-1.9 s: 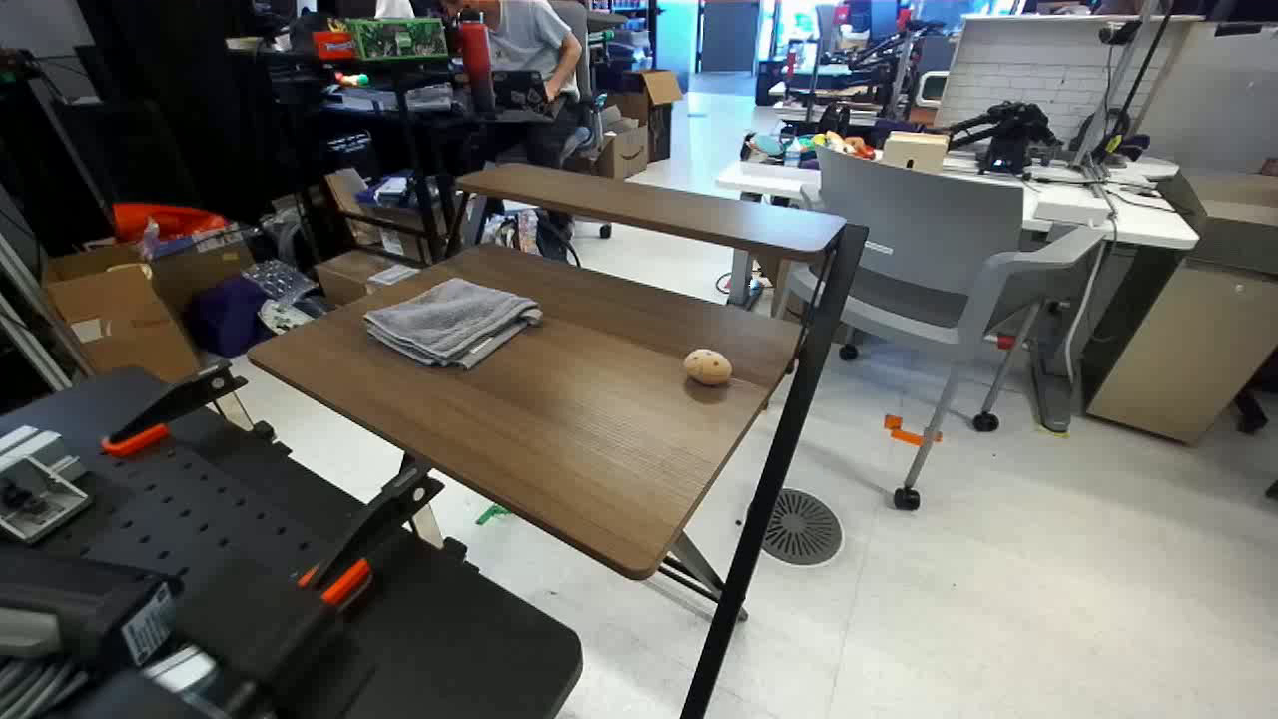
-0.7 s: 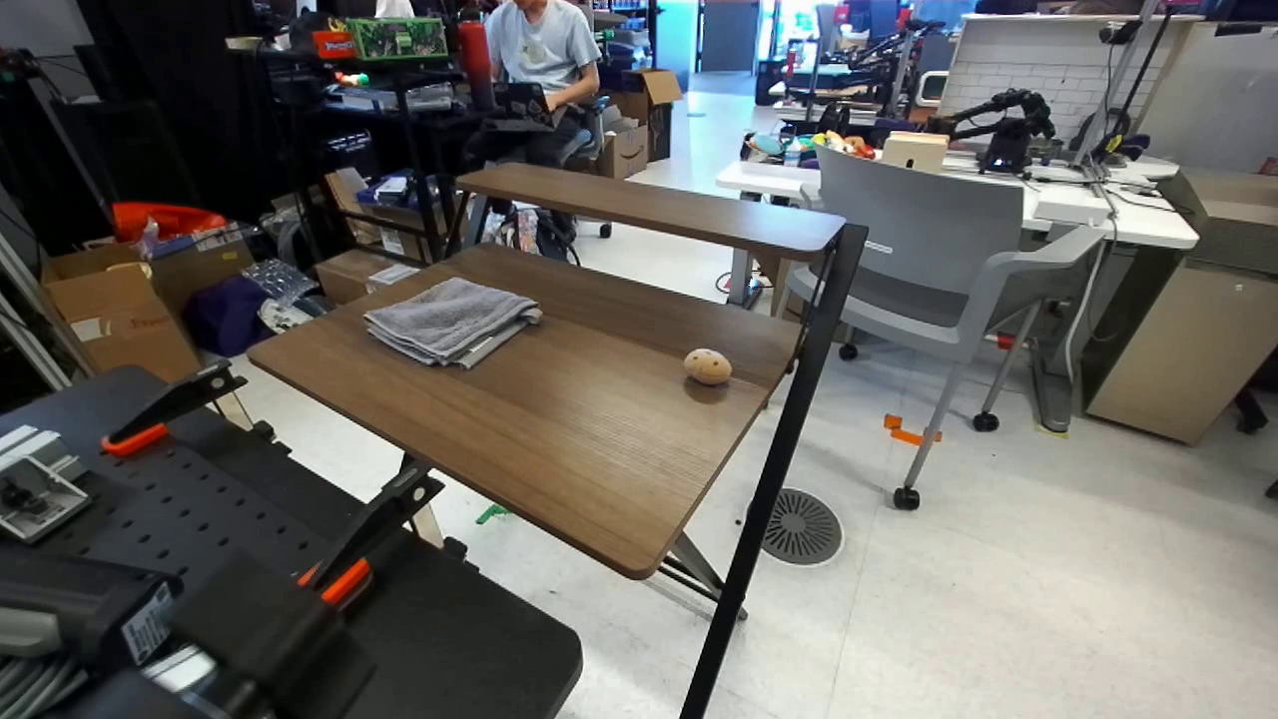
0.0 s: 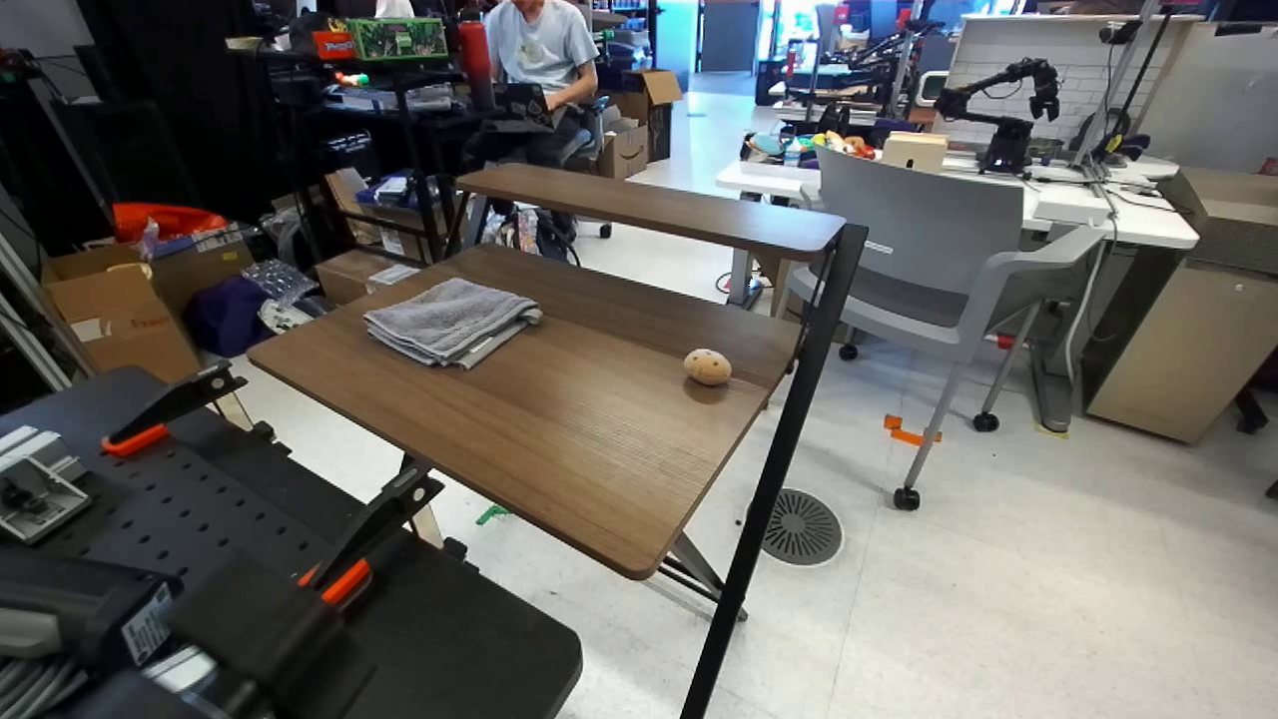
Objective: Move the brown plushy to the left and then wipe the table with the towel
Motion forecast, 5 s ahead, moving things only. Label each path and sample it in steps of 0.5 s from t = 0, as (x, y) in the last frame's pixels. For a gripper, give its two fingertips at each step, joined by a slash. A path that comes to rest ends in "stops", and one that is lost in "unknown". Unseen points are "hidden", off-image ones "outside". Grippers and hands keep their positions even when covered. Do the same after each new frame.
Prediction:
gripper: outside outside (680, 59)/(647, 33) (687, 169)/(663, 154) (688, 169)/(675, 153) (712, 278)/(708, 269) (742, 325)/(735, 296) (723, 346)/(720, 317) (712, 354)/(713, 326) (714, 358)/(715, 329) (717, 402)/(718, 371)

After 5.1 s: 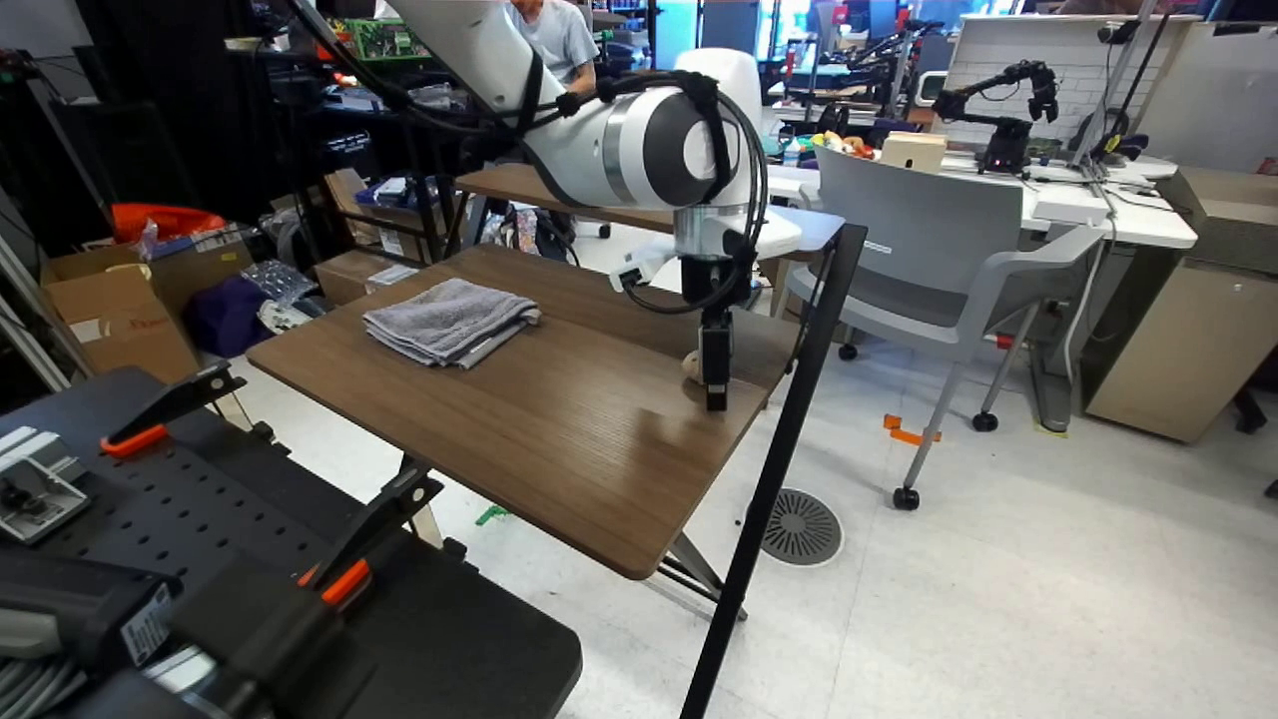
brown plushy: (705, 367) (700, 369) (683, 364) (677, 365) (676, 368) (679, 372) (681, 375) (635, 341) (589, 306) (564, 273) (599, 290)
gripper: (717, 409)/(718, 377) (719, 405)/(718, 386) (708, 394)/(708, 391) (701, 386)/(700, 374) (683, 371)/(683, 343) (677, 384)/(677, 361) (679, 376)/(679, 371) (676, 370)/(676, 368) (588, 303)/(587, 301) (563, 274)/(563, 272) (599, 302)/(596, 285)

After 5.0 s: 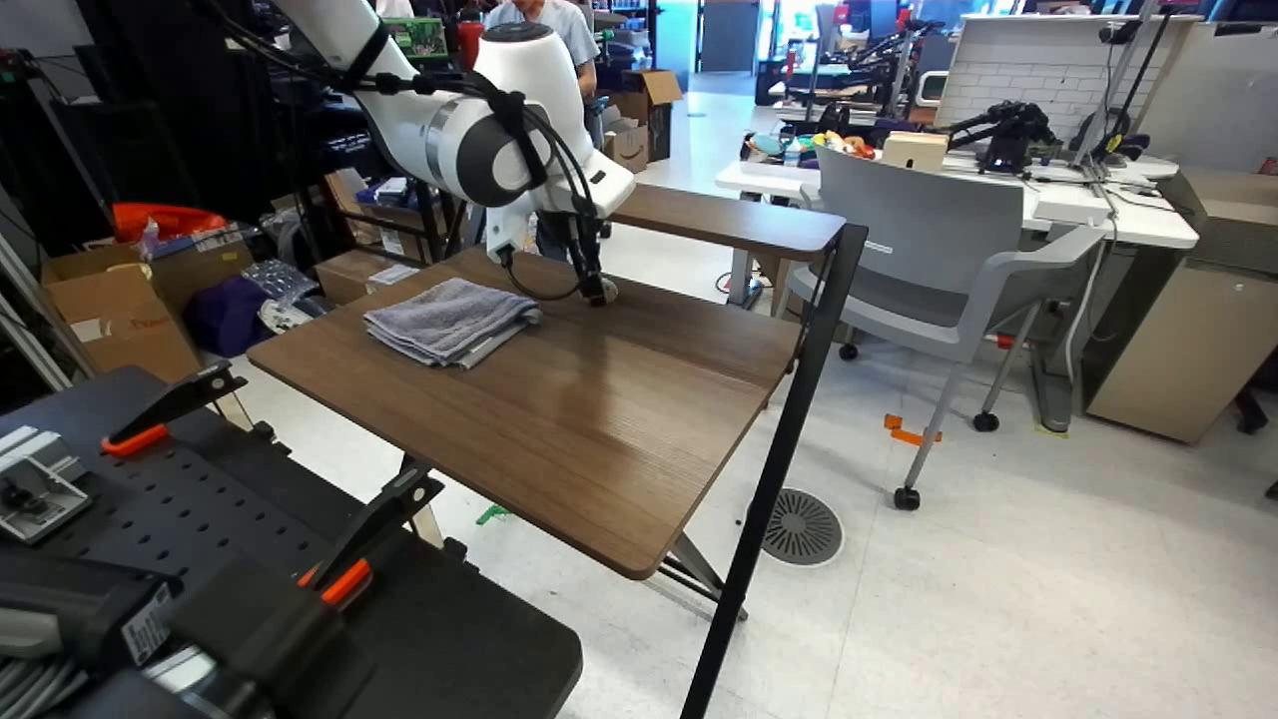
gripper: (599, 302)/(596, 285) (597, 292)/(589, 256) (574, 256)/(559, 230) (542, 282)/(523, 269) (538, 297)/(519, 282) (472, 348)/(448, 319) (416, 290)/(382, 259) (457, 282)/(424, 254) (472, 336)/(445, 310) (515, 318)/(491, 291) (578, 308)/(559, 276)

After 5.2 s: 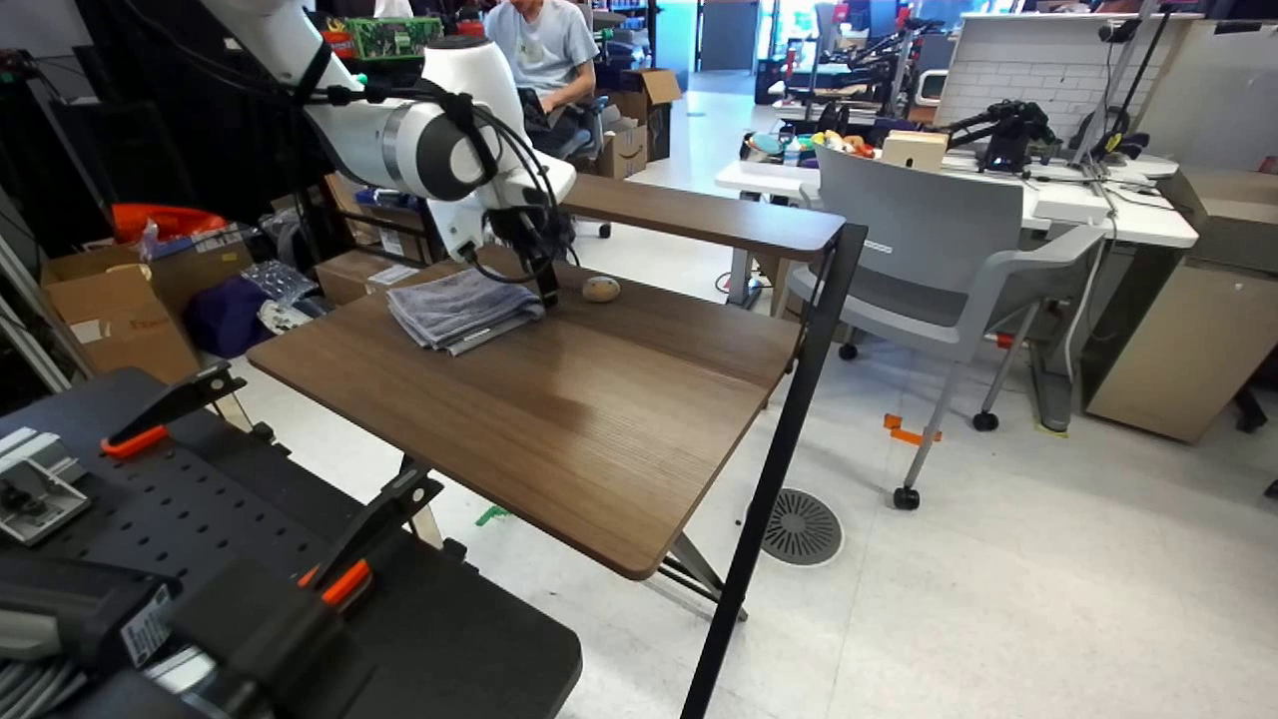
folded gray towel: (463, 308) (449, 308) (449, 308) (442, 310) (453, 306) (493, 292) (502, 290) (467, 308) (471, 347) (501, 343) (588, 337)
gripper: (552, 301)/(534, 270) (486, 226)/(462, 198) (480, 273)/(459, 245) (469, 328)/(452, 299) (474, 328)/(459, 297) (530, 314)/(529, 277) (524, 307)/(516, 273) (496, 327)/(480, 298) (501, 354)/(480, 330) (514, 355)/(500, 330) (616, 365)/(617, 335)

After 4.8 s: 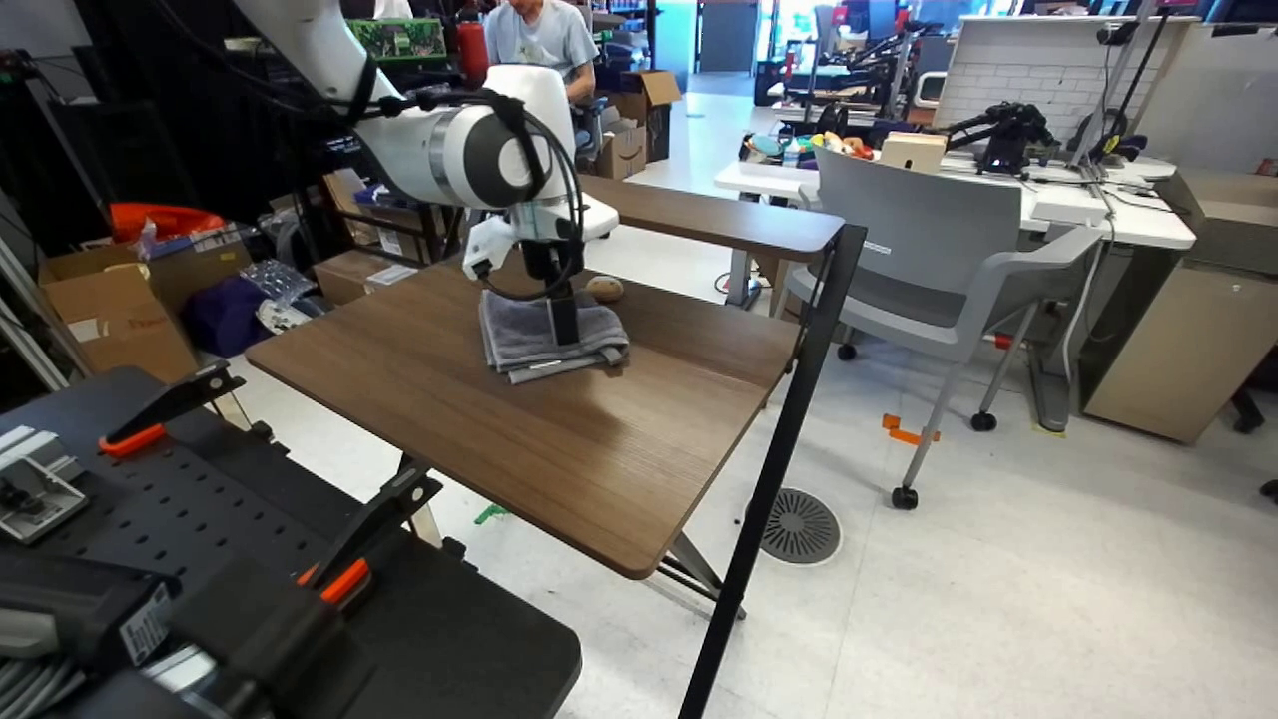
brown plushy: (603, 290) (631, 288) stops
folded gray towel: (551, 334) (643, 343) (623, 358) (596, 374) (534, 369) (445, 353) (420, 328) (460, 324) (542, 359) (564, 414) (543, 413)
gripper: (574, 360)/(568, 331) (660, 371)/(669, 343) (655, 372)/(655, 355) (630, 374)/(613, 363) (562, 387)/(538, 360) (465, 379)/(441, 340) (444, 340)/(425, 293) (489, 342)/(472, 300) (573, 361)/(552, 329) (595, 390)/(569, 376) (575, 394)/(542, 385)

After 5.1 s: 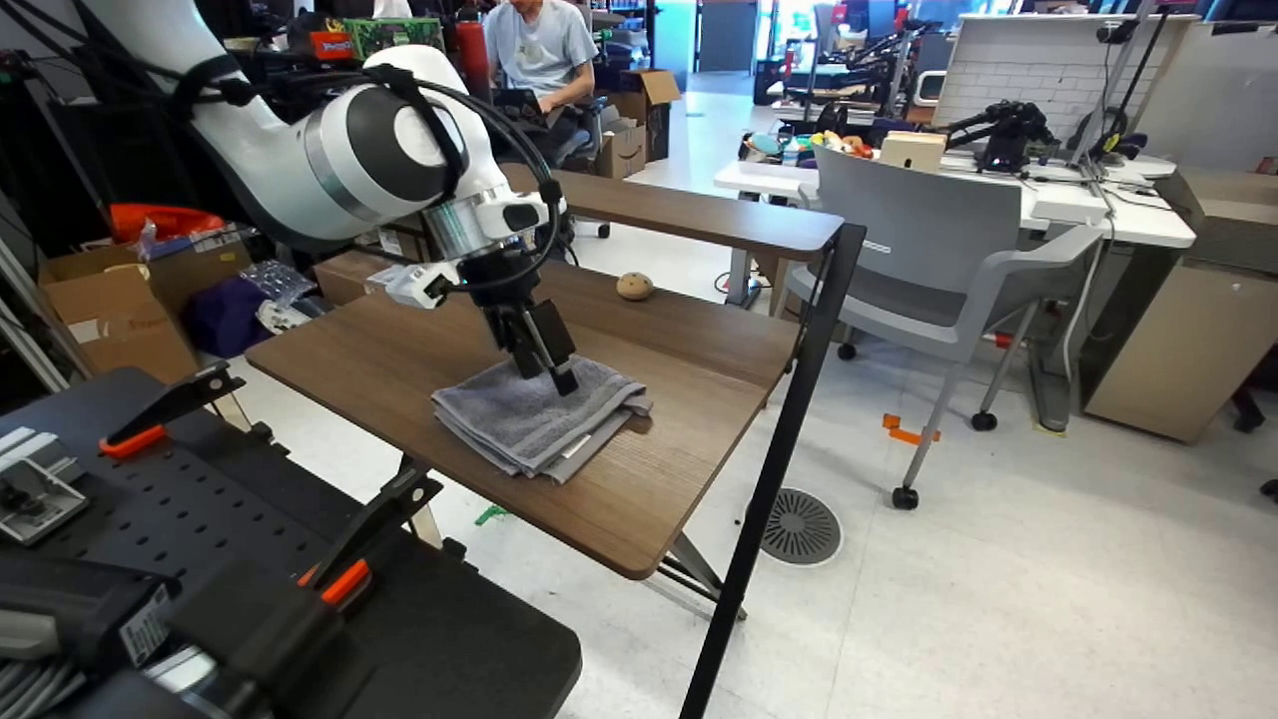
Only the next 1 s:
gripper: (570, 389)/(538, 378) (533, 337)/(506, 309) (455, 222)/(426, 183)

